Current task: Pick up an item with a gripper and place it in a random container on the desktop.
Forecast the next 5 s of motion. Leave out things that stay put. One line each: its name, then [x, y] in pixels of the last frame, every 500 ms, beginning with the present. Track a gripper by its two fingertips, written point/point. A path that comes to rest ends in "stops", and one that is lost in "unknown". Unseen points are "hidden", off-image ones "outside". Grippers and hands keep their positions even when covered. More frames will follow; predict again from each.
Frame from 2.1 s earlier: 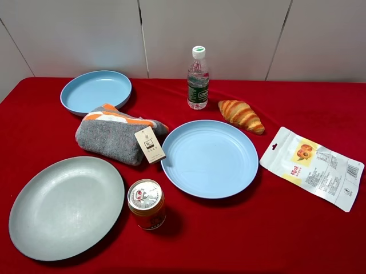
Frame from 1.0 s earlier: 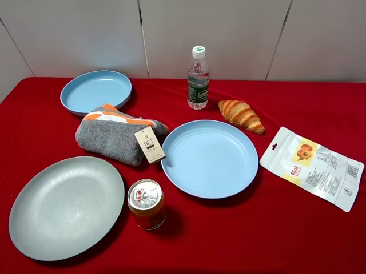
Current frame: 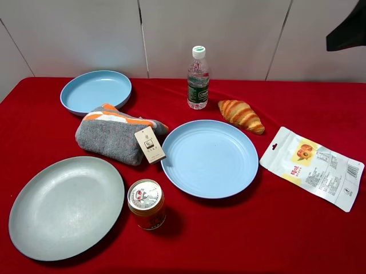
black robot gripper: [328, 50]/[365, 47] [295, 47]/[344, 40] [265, 56]/[305, 46] [242, 73]/[276, 60] [234, 92]/[265, 80] [230, 106]/[260, 94] [227, 115]/[256, 103] [225, 120]/[254, 108] [226, 121]/[252, 111] [229, 120]/[249, 111] [232, 117]/[251, 107]

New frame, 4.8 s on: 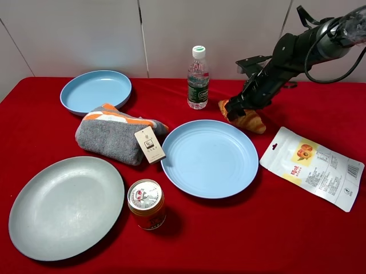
croissant: [242, 116] [247, 108] [251, 103] [250, 104] [233, 107] [218, 130] [215, 144] [214, 145] [214, 151] stops
black robot gripper: [230, 120]/[249, 111] [234, 112]/[254, 102] [238, 107]/[260, 96] [236, 107]/[259, 96] [216, 111]/[241, 98] [202, 134]/[226, 121] [199, 148]/[223, 136] [199, 150]/[222, 138] [195, 155]/[226, 140] [193, 161]/[227, 145] [193, 152]/[228, 137]

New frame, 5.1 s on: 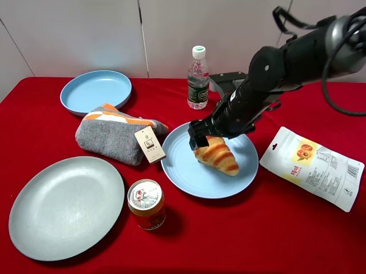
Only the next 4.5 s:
black robot gripper: [193, 150]/[228, 135] [211, 137]/[250, 120] [232, 127]/[277, 107] [273, 141]/[331, 116] [323, 115]/[361, 98] outside outside outside outside outside

